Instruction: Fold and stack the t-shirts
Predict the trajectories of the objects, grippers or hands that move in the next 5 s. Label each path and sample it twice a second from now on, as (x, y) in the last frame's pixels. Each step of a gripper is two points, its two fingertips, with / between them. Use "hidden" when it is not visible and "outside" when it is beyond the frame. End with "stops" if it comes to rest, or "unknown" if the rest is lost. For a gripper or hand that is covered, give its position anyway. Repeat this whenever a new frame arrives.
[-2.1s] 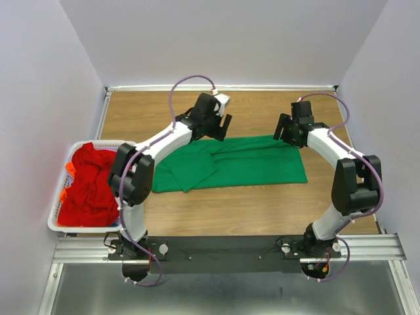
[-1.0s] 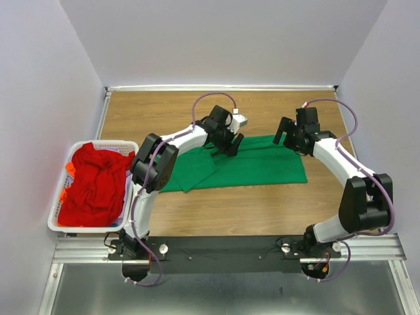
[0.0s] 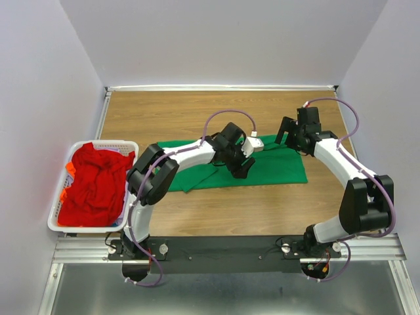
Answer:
robot's left gripper: (241, 167)/(246, 177) (244, 138)/(253, 151) (253, 139)/(262, 151) (257, 146)/(264, 157) (259, 152)/(266, 163) (255, 136)/(265, 148) (254, 143)/(264, 155) (256, 150)/(264, 161) (261, 158)/(268, 169) (239, 133)/(251, 141) (173, 152)/(187, 149)
robot's right gripper: (277, 141)/(296, 147) (275, 137)/(293, 143) (283, 136)/(301, 144) (285, 136)/(303, 145) (285, 136)/(303, 145) (285, 137)/(303, 146) (285, 137)/(303, 146) (285, 138)/(303, 146) (286, 138)/(304, 146) (282, 142)/(297, 149) (276, 151)/(286, 155)

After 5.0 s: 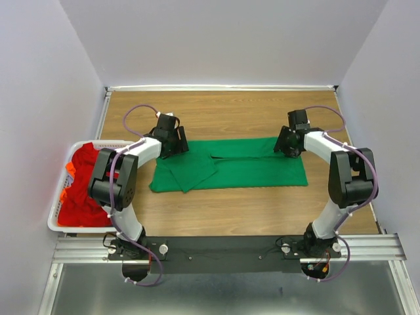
green t-shirt: (228, 165) (228, 161) (224, 169) (225, 170) (226, 170) (223, 170) (220, 166) stops
robot's left gripper: (173, 152)/(187, 149) (180, 128)/(193, 125) (180, 116)/(194, 113) (177, 126)/(191, 122) (185, 127)/(197, 125) (201, 117)/(214, 118) (214, 110)/(229, 112) (204, 86)/(222, 84) (185, 183)/(202, 182) (190, 212)/(207, 212) (192, 217)/(208, 216)
robot's right gripper: (276, 151)/(286, 155) (274, 168)/(284, 174) (260, 186)/(275, 187) (256, 186)/(268, 184) (253, 202)/(264, 199) (229, 213)/(240, 209) (209, 211)/(224, 206) (234, 205)/(250, 201) (254, 212)/(264, 212) (253, 218)/(261, 218) (256, 222)/(256, 222)

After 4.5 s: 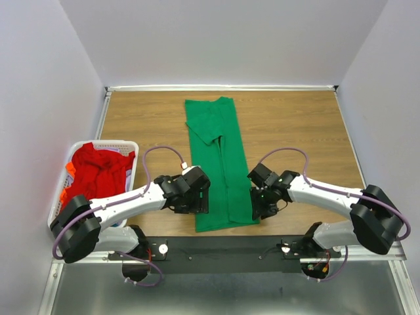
green t-shirt: (220, 165) (220, 165) (220, 165) (220, 165) (220, 165) (216, 173) (213, 155) (213, 152) stops
robot's left gripper: (190, 212)/(207, 212) (192, 217)/(208, 216) (197, 223)/(207, 223) (193, 226)/(203, 225) (202, 229)/(202, 229) (202, 228)/(202, 228) (187, 177)/(187, 177) (187, 159)/(187, 159) (187, 154)/(187, 154) (181, 154)/(190, 154) (203, 164)/(206, 164)
robot's right gripper: (253, 218)/(261, 218) (256, 222)/(256, 222) (256, 222)/(256, 222) (256, 222)/(256, 222) (255, 223)/(255, 223) (254, 215)/(254, 215) (246, 169)/(246, 169) (242, 158)/(242, 158) (241, 152)/(241, 152) (237, 149)/(243, 148) (229, 151)/(230, 151)

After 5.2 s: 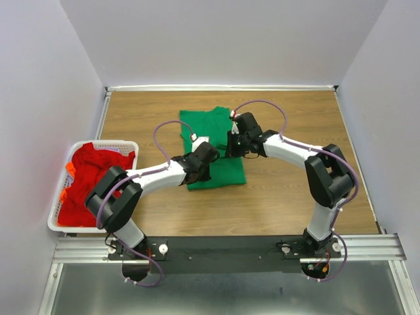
robot's left gripper: (203, 175)/(205, 175) (203, 178)/(205, 178) (201, 177)/(203, 177) (200, 152)/(202, 152) (195, 137)/(197, 136) (191, 139)/(195, 138) (189, 144)/(192, 143) (196, 165)/(199, 165) (193, 188)/(194, 187) (190, 187)/(191, 186) (178, 182)/(186, 179)
robot's right gripper: (226, 155)/(226, 155) (222, 154)/(222, 154) (216, 125)/(219, 124) (219, 147)/(222, 146) (217, 134)/(220, 134) (222, 135)/(225, 135) (234, 140)/(236, 141) (224, 161)/(226, 161) (234, 184)/(235, 185) (218, 177)/(220, 178) (213, 184)/(216, 185)

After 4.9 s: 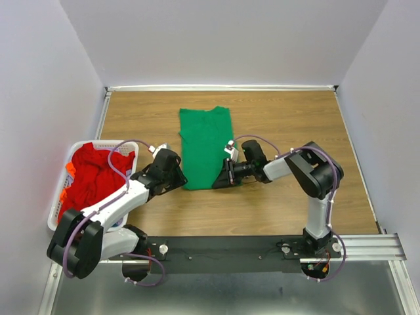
green t-shirt: (209, 149) (209, 149) (209, 149) (209, 149) (210, 149) (210, 149) (215, 161) (218, 174) (216, 168) (215, 166) (215, 164)
robot's left gripper: (182, 182)/(186, 180) (175, 186)/(189, 182) (175, 184)/(189, 182) (175, 185)/(189, 182) (178, 187)/(190, 186) (187, 186)/(190, 186) (193, 207)/(193, 207) (195, 198)/(195, 198) (188, 171)/(188, 171) (185, 155)/(185, 155) (188, 149)/(188, 149)
robot's right gripper: (213, 186)/(214, 187) (223, 170)/(234, 171) (235, 183)/(246, 182) (239, 183)/(242, 183) (239, 183)/(239, 183) (239, 183)/(239, 183) (249, 203)/(249, 203) (253, 183)/(253, 183) (247, 161)/(247, 161) (242, 148)/(242, 148) (241, 146)/(241, 146)

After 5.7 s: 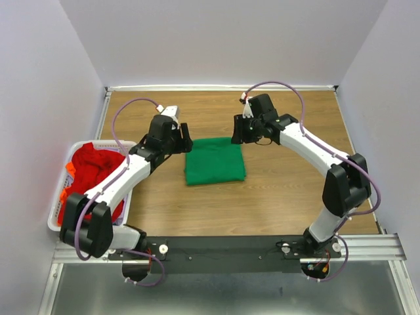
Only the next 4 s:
robot's left gripper: (179, 143)/(192, 143) (196, 138)/(200, 138) (190, 137)/(198, 136) (192, 137)/(196, 136) (185, 137)/(194, 134) (197, 163)/(203, 162) (194, 177)/(197, 176) (193, 177)/(195, 176) (190, 177)/(193, 176)
robot's right gripper: (231, 142)/(239, 141) (222, 148)/(227, 147) (227, 135)/(231, 135) (224, 132)/(227, 133) (231, 132)/(234, 134) (216, 158)/(218, 159) (219, 173)/(220, 174) (235, 167)/(236, 169) (237, 152)/(240, 153)

